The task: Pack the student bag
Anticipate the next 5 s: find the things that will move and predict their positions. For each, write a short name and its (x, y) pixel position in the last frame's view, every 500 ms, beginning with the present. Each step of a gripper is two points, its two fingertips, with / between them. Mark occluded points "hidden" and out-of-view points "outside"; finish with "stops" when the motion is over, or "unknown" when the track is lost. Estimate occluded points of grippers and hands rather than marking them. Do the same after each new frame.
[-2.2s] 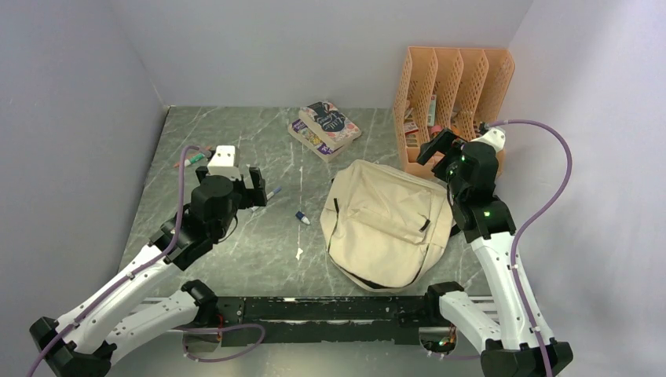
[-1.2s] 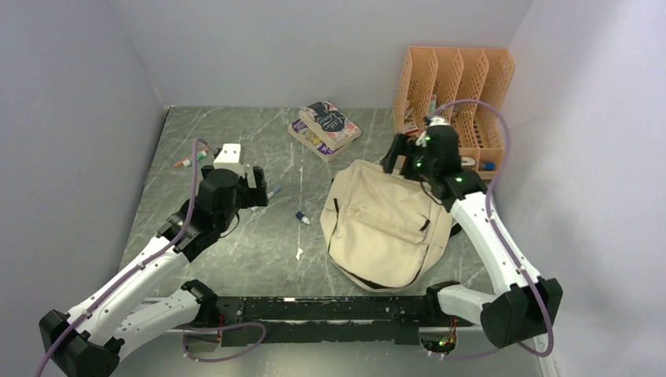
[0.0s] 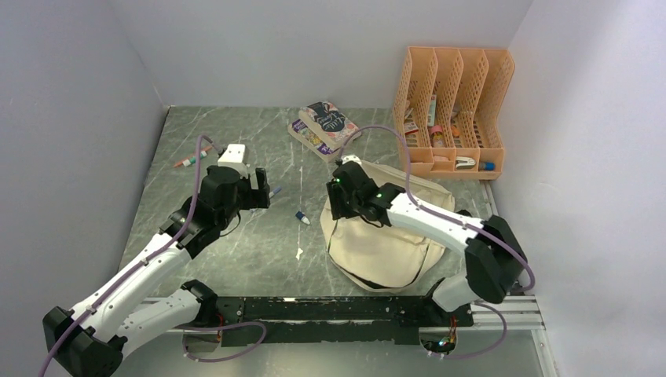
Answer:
robot's left gripper: (238, 184)/(267, 186) (239, 185)/(268, 186) (240, 185)/(268, 187) (240, 185)/(268, 187) (242, 185)/(270, 187) (268, 193)/(292, 196) (297, 196)/(317, 196) (324, 196)/(342, 196) (334, 198)/(349, 199) (340, 202)/(340, 202) (344, 192)/(344, 192)
robot's right gripper: (333, 211)/(349, 207) (328, 205)/(338, 202) (330, 202)/(338, 200) (332, 203)/(336, 202) (335, 203)/(335, 203) (331, 201)/(331, 201) (336, 200)/(336, 200) (337, 203)/(337, 203) (336, 206)/(336, 206) (337, 206)/(337, 206) (338, 211)/(338, 211)

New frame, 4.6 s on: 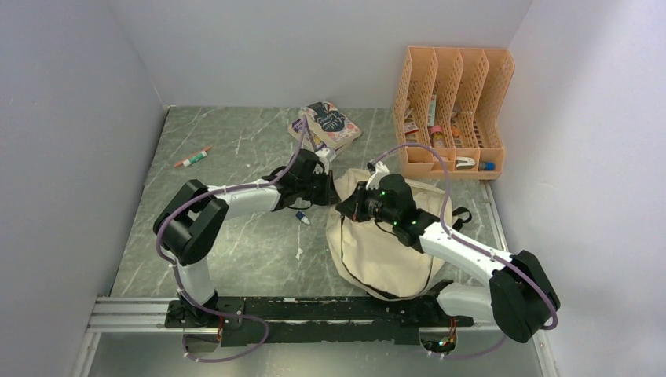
beige backpack: (388, 231) (389, 226) (382, 219) (375, 216) (374, 217) (374, 217) (374, 217) (374, 217) (369, 213) (360, 209) (352, 208)
robot's left gripper: (341, 202)/(341, 202) (343, 189)/(343, 189) (329, 177)/(329, 177) (317, 172)/(327, 172) (290, 180)/(304, 176) (295, 216)/(311, 210) (307, 224)/(323, 219) (317, 227)/(331, 222) (323, 222)/(323, 221) (300, 199)/(300, 199) (285, 196)/(285, 196)
robot's right gripper: (337, 207)/(337, 207) (337, 213)/(337, 213) (334, 228)/(334, 228) (335, 238)/(335, 238) (336, 224)/(336, 224) (336, 223)/(336, 223) (338, 222)/(338, 222) (338, 222)/(338, 222) (335, 227)/(335, 227) (334, 238)/(334, 238) (337, 235)/(337, 235)

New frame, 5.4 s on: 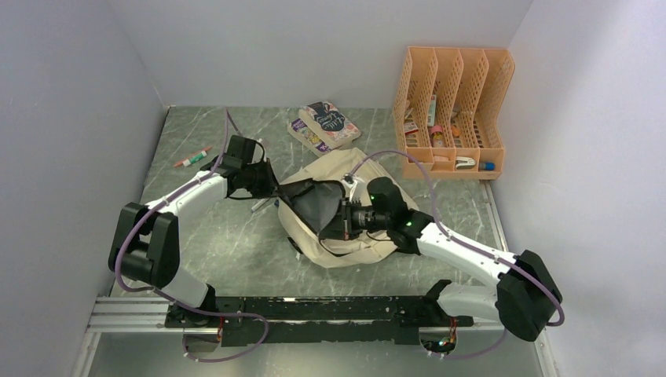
beige backpack: (349, 208) (345, 209) (343, 210) (342, 210) (342, 209) (342, 209) (342, 209) (342, 209) (339, 211) stops
robot's left gripper: (283, 194)/(283, 194) (282, 190)/(282, 190) (273, 188)/(279, 186) (271, 208)/(284, 204) (287, 208)/(301, 216) (312, 228)/(312, 247) (320, 228)/(318, 249) (322, 239)/(321, 249) (318, 243)/(317, 244) (310, 241)/(310, 241) (306, 241)/(306, 241)
robot's right gripper: (320, 235)/(320, 235) (323, 253)/(323, 253) (338, 253)/(338, 253) (326, 238)/(326, 238) (330, 229)/(330, 229) (332, 230)/(332, 230) (333, 231)/(333, 231) (333, 232)/(333, 232) (342, 232)/(342, 232) (358, 237)/(358, 237) (365, 245)/(365, 245)

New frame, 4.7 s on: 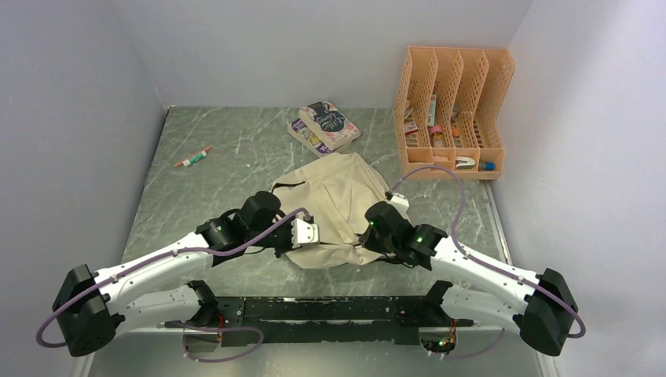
robot's left gripper: (309, 242)/(309, 242) (306, 241)/(306, 241) (308, 234)/(309, 240) (276, 194)/(301, 212) (215, 193)/(245, 185) (212, 195)/(241, 187) (213, 195)/(241, 187) (226, 199)/(253, 192) (251, 205)/(275, 200) (266, 219)/(285, 217) (272, 218)/(281, 218)
robot's right gripper: (362, 239)/(362, 239) (365, 245)/(365, 245) (355, 227)/(370, 231) (351, 213)/(370, 212) (294, 222)/(314, 211) (277, 231)/(295, 220) (282, 230)/(289, 226) (306, 211)/(306, 211) (333, 199)/(333, 199) (350, 193)/(350, 193) (372, 202)/(376, 204)

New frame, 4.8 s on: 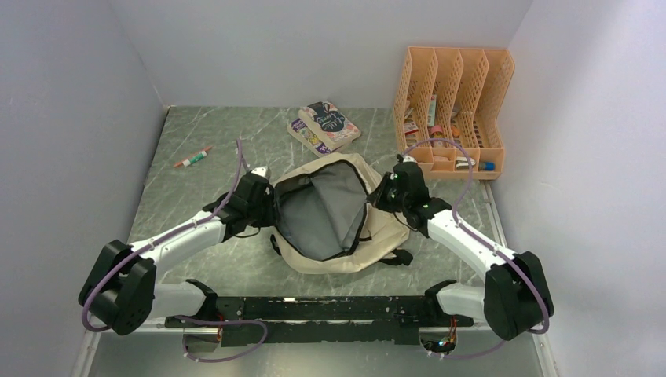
robot's left gripper: (271, 218)/(280, 217) (276, 219)/(286, 219) (276, 217)/(287, 217) (277, 216)/(285, 216) (276, 200)/(291, 200) (282, 180)/(295, 179) (283, 182)/(297, 182) (279, 192)/(293, 194) (278, 190)/(294, 192) (292, 157)/(308, 158) (290, 158)/(305, 159)
robot's right gripper: (369, 198)/(369, 198) (379, 192)/(392, 196) (343, 191)/(348, 191) (359, 214)/(366, 215) (357, 201)/(371, 203) (331, 188)/(336, 188) (320, 179)/(323, 180) (317, 176)/(325, 178) (337, 119)/(351, 126) (346, 130)/(359, 143) (351, 129)/(363, 144)

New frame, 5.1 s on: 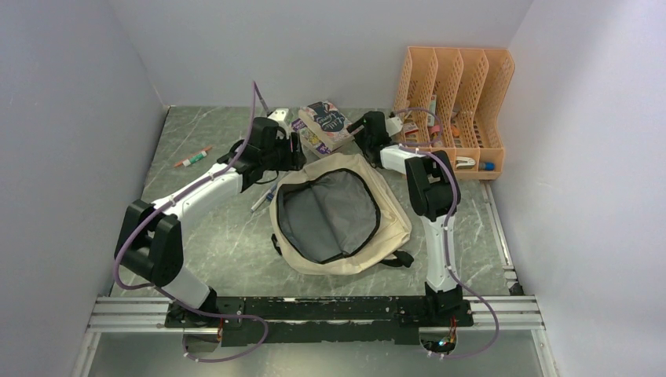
floral Little Women book: (328, 124) (326, 122) (324, 121) (326, 117) (336, 115) (343, 139) (339, 174) (329, 190) (323, 195) (324, 198) (331, 192)
robot's left gripper: (291, 159)/(306, 160) (286, 155)/(301, 156) (284, 154)/(298, 154) (281, 153)/(296, 153) (279, 147)/(295, 147) (263, 141)/(289, 147) (280, 161)/(297, 179) (298, 180)/(303, 204) (301, 195)/(297, 220) (305, 202)/(303, 214) (310, 198)/(309, 204)
robot's right gripper: (350, 127)/(361, 143) (347, 122)/(354, 136) (348, 123)/(352, 129) (346, 109)/(346, 109) (355, 102)/(358, 103) (374, 118)/(378, 117) (369, 156)/(371, 154) (363, 170)/(364, 166) (362, 173)/(362, 168) (361, 174)/(361, 169) (364, 166)/(369, 150)

